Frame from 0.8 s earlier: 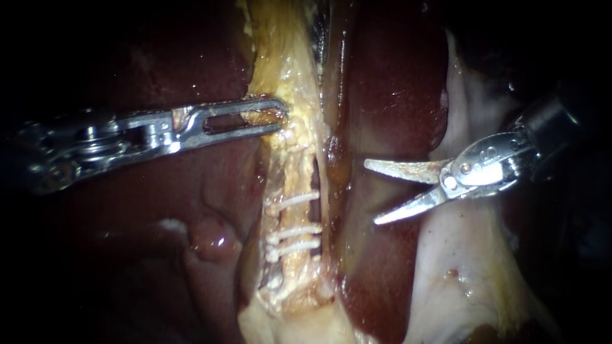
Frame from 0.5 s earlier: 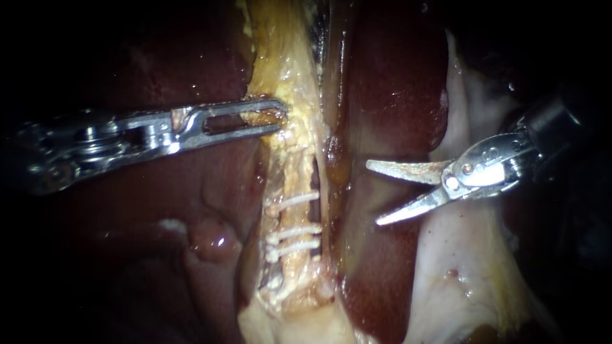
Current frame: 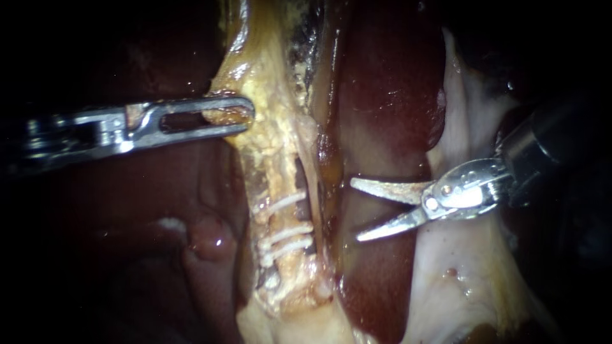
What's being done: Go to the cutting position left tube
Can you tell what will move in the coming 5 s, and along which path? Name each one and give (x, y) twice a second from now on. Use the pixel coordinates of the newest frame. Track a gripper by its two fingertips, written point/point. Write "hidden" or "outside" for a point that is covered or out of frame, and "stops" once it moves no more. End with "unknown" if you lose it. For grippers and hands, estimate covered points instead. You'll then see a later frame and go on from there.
yellowish gallbladder: (260, 75) (247, 81) (247, 81) (247, 81) (247, 81) (247, 81) (248, 79) (250, 76) (253, 74) (257, 73) (258, 73)
duct with white clips: (279, 222) (270, 227) (270, 227) (270, 227) (270, 227) (269, 227) (266, 227) (264, 225) stops
left gripper: (251, 104)/(250, 124) (230, 117)/(227, 140) (230, 117)/(227, 141) (231, 118)/(227, 141) (231, 119)/(228, 143) (231, 118)/(227, 142) (232, 113)/(228, 137) (235, 106)/(231, 130) (239, 101)/(236, 124) (246, 99)/(243, 121) (249, 99)/(246, 121)
right gripper: (351, 182)/(357, 238) (324, 203)/(331, 254) (307, 206)/(314, 254) (291, 209)/(299, 253) (286, 212)/(289, 253) (285, 215)/(282, 254) (281, 218)/(275, 258) (275, 222)/(265, 263) (268, 225)/(254, 264) (261, 226)/(242, 262) (256, 228)/(237, 260)

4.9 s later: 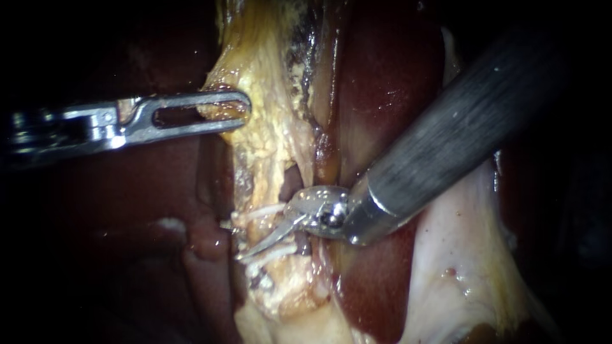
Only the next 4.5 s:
duct with white clips: (261, 223) (255, 223) (248, 224) (243, 224) (240, 223) (238, 223) (235, 223) (230, 223) stops
right gripper: (259, 227)/(239, 262) (242, 230)/(229, 251) (225, 233)/(218, 241) (214, 232)/(211, 235) (208, 230)/(205, 232) (207, 231)/(204, 233) (207, 230)/(205, 232) (211, 228)/(209, 231) (210, 230)/(208, 233) (201, 235)/(198, 238)

